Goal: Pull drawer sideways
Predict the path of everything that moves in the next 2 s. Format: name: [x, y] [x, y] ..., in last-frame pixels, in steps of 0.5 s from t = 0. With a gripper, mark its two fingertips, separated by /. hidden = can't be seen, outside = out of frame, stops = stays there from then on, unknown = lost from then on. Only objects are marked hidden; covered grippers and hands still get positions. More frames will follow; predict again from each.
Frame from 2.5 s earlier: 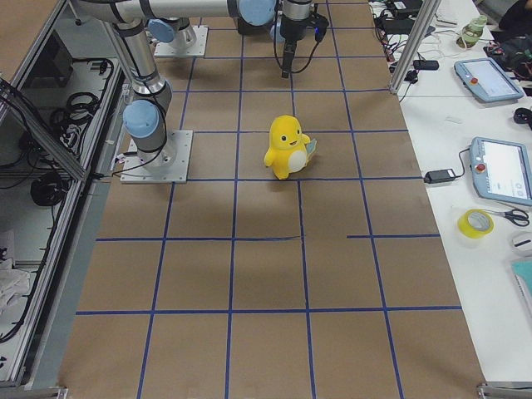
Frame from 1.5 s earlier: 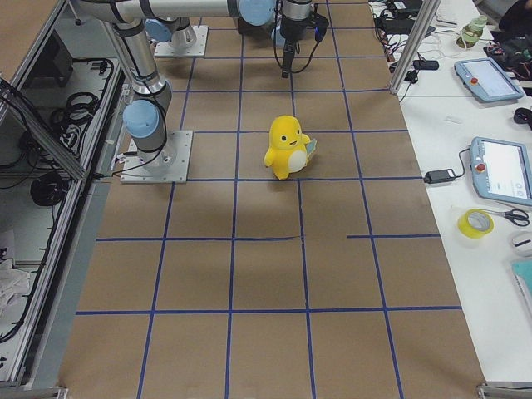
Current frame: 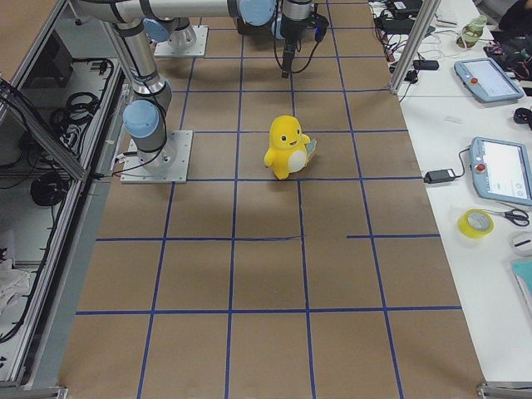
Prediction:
left gripper: [251, 34]/[261, 34] [252, 26]/[262, 26] [254, 18]/[263, 18] outside outside

